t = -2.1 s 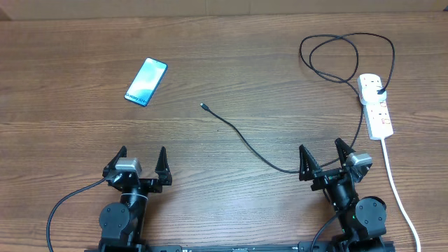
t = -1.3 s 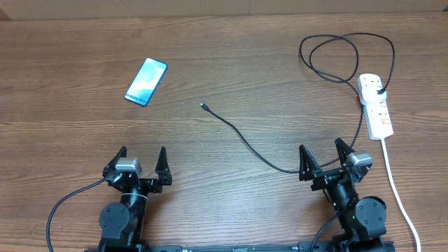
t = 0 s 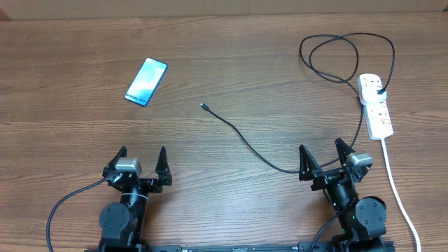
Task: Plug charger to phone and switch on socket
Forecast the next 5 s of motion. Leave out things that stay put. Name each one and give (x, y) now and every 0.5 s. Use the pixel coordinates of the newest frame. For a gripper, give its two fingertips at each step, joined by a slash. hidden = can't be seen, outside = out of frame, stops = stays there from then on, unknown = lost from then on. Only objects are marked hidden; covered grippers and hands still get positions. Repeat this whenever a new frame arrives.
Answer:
robot's left gripper: (126, 148)/(162, 148) (138, 149)/(172, 151) (137, 128)/(173, 129) (137, 101)/(173, 100) (135, 87)/(171, 92) (133, 73)/(165, 82) (130, 77)/(158, 89) (130, 76)/(157, 88) (131, 80)/(157, 87) stops

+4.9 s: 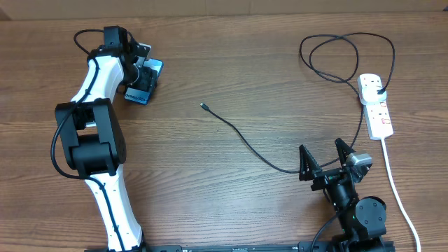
blue-screen smartphone: (143, 81) (150, 84) (165, 86) (217, 91) (212, 109) (207, 110) (207, 108) (206, 106) (217, 102) (221, 101) (218, 105)
robot's left gripper: (134, 82)/(155, 86) (134, 82)/(155, 84) (160, 88)/(180, 88) (209, 90)/(229, 91) (206, 117)/(226, 105) (206, 123)/(223, 106) (206, 123)/(223, 106) (204, 121)/(221, 105) (213, 112)/(231, 99) (215, 110)/(232, 95) (216, 110)/(231, 94)
robot's right gripper: (303, 147)/(336, 140) (303, 147)/(336, 140) (303, 147)/(336, 140) (303, 147)/(336, 140) (303, 147)/(336, 140) (303, 147)/(336, 140) (303, 147)/(336, 140) (303, 147)/(336, 140) (285, 160)/(295, 156) (258, 157)/(274, 159) (219, 115)/(242, 122)

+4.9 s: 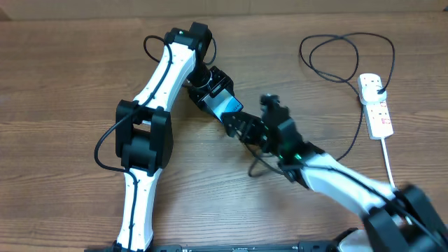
blue-screen smartphone: (221, 101) (209, 122) stops
robot's left gripper: (215, 111)/(231, 95) (224, 102)/(224, 101) (203, 103)/(214, 94) (185, 106)/(216, 92) (201, 127)/(227, 109) (206, 133)/(229, 113) (207, 135)/(230, 116) (204, 137)/(227, 119) (204, 138)/(228, 120) (207, 139)/(226, 122) (209, 138)/(225, 123)
robot's right gripper: (222, 116)/(245, 123) (223, 112)/(240, 119) (237, 108)/(261, 116) (250, 113)/(278, 116) (277, 115)/(306, 121) (281, 116)/(310, 122) stops

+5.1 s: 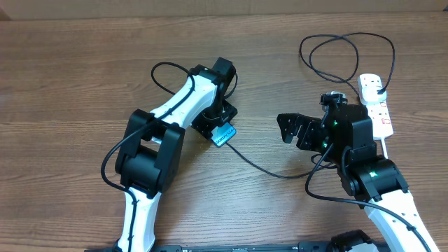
blue-screen smartphone: (211, 122) (209, 124) (210, 113) (211, 102) (212, 91) (212, 97) (212, 102) (215, 102) (214, 100) (207, 95) (211, 89)
robot's left gripper: (209, 138)/(225, 123) (205, 138)/(221, 123) (203, 112)/(221, 97) (211, 112)/(229, 97) (214, 106)/(230, 87) (213, 114)/(230, 95) (213, 118)/(231, 99) (216, 117)/(233, 98) (217, 117)/(233, 97) (207, 110)/(222, 91) (210, 102)/(224, 82)
robot's right gripper: (280, 118)/(309, 123) (280, 117)/(309, 121) (279, 115)/(309, 119) (279, 118)/(308, 122) (277, 128)/(306, 135) (274, 139)/(303, 148) (275, 142)/(304, 152) (275, 144)/(304, 153) (275, 144)/(304, 154) (242, 122)/(265, 127) (225, 106)/(242, 111)

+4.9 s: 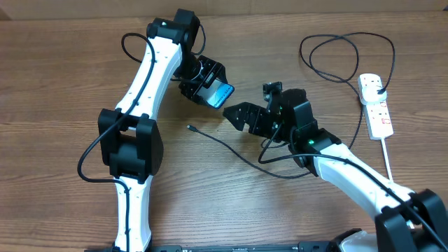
blue-screen smartphone: (211, 89) (214, 88) (222, 95) (229, 100) (239, 95) (250, 89) (245, 87) (234, 90) (223, 90) (215, 87) (206, 86)
robot's left gripper: (210, 103)/(224, 83) (214, 102)/(227, 82) (221, 107)/(236, 88) (229, 111)/(244, 93) (228, 109)/(250, 84) (185, 95)/(211, 72) (163, 111)/(193, 95) (160, 119)/(188, 107) (177, 114)/(188, 99) (187, 103)/(198, 87) (187, 92)/(191, 72)
robot's right gripper: (225, 111)/(243, 116) (224, 99)/(238, 104) (227, 99)/(239, 105) (235, 99)/(242, 104) (243, 104)/(243, 104) (260, 97)/(260, 97) (256, 89)/(256, 89) (244, 94)/(244, 95) (239, 91)/(239, 91) (228, 91)/(228, 91) (219, 89)/(219, 89)

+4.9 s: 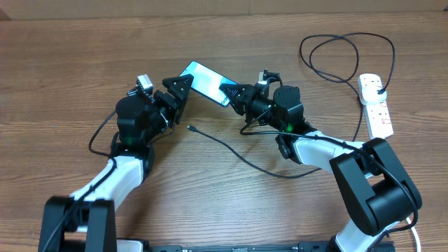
blue-screen smartphone: (208, 84) (196, 95) (193, 96) (188, 94) (181, 93) (164, 105) (157, 92) (152, 87) (148, 89) stops
robot's left gripper: (186, 96)/(192, 76) (193, 91)/(193, 71) (194, 87)/(191, 68) (194, 84)/(192, 76) (187, 83)/(187, 82) (163, 100)/(163, 100) (164, 79)/(164, 79) (159, 79)/(159, 79) stops
robot's right gripper: (222, 88)/(222, 88) (209, 99)/(209, 99) (206, 100)/(206, 100) (203, 98)/(203, 98) (216, 85)/(223, 99) (215, 111)/(237, 110) (200, 133)/(225, 111) (191, 146)/(207, 125) (187, 145)/(203, 121) (188, 145)/(200, 126) (192, 138)/(211, 115)

